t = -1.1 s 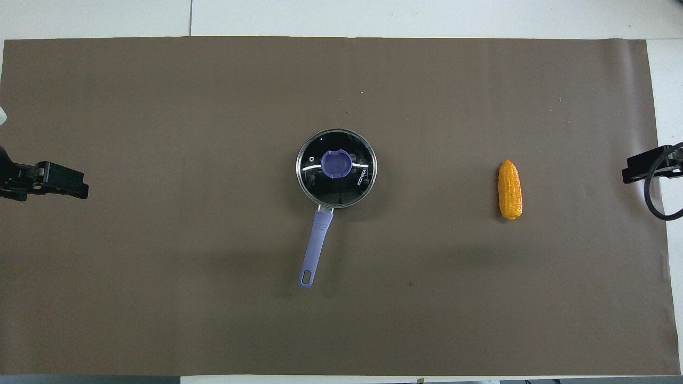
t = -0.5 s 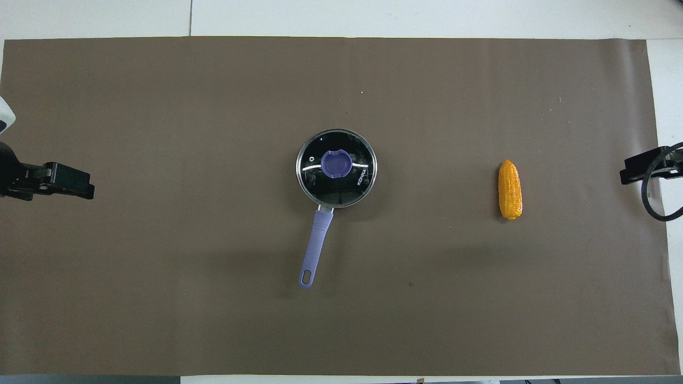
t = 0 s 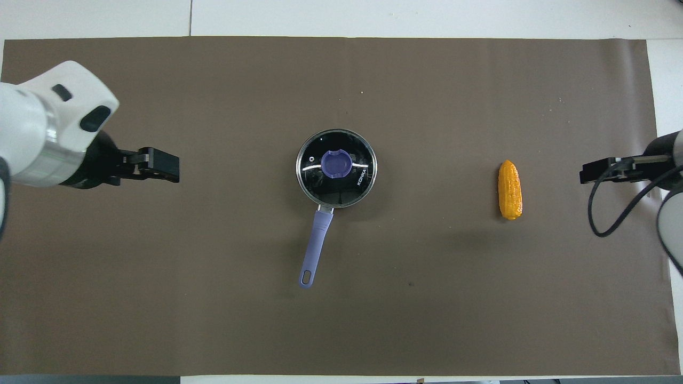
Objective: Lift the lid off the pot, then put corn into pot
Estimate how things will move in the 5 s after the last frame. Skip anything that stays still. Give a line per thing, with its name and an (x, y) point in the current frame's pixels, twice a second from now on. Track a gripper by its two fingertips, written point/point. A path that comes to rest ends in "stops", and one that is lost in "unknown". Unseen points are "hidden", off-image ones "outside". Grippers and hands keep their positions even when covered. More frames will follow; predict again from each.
glass lid with purple knob: (336, 167) (336, 167) (336, 167) (336, 167) (336, 167) (336, 167) (336, 168) (337, 170) (243, 149) (157, 159) (112, 176)
yellow corn cob: (510, 190) (510, 190) (510, 190) (510, 190) (510, 190) (509, 186) (500, 164) (491, 158) (449, 138) hidden hidden
robot's left gripper: (171, 175)/(116, 178) (336, 146)/(290, 152) (350, 149)/(306, 153) (354, 155)/(311, 157) (356, 162)/(314, 163) (353, 164)/(316, 165) (351, 164)/(321, 164) (352, 165)/(321, 166) (260, 139)/(224, 144) (103, 152)/(72, 154) (116, 170)/(89, 170)
robot's right gripper: (639, 176)/(590, 177) (546, 187)/(509, 190) (535, 200)/(504, 202) (530, 203)/(499, 205) (523, 205)/(500, 206) (517, 202)/(501, 203) (512, 179)/(495, 182) (501, 173)/(483, 175) (468, 157)/(449, 158) (377, 171)/(358, 170) (349, 179)/(331, 178)

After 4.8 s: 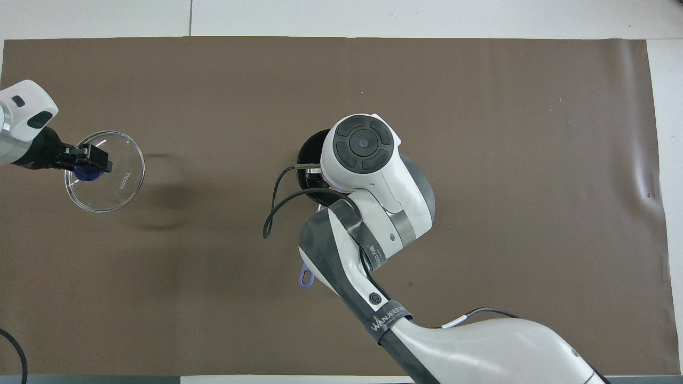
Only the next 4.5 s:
glass lid with purple knob: (105, 172) (119, 181) (128, 187) stops
robot's left gripper: (107, 166)/(78, 167) (126, 180)/(100, 180) (133, 184)/(107, 184) (134, 182)/(98, 182) (108, 164)/(66, 164) (88, 160)/(33, 159) (78, 194)/(19, 194) (77, 189)/(18, 188) (83, 188)/(25, 187) unknown
robot's right gripper: (350, 179)/(332, 178) (361, 179)/(328, 178) (484, 140)/(434, 141) (673, 161)/(611, 163) (674, 177)/(613, 181) outside/(625, 179) outside/(630, 177) outside/(633, 178) outside/(636, 179) unknown

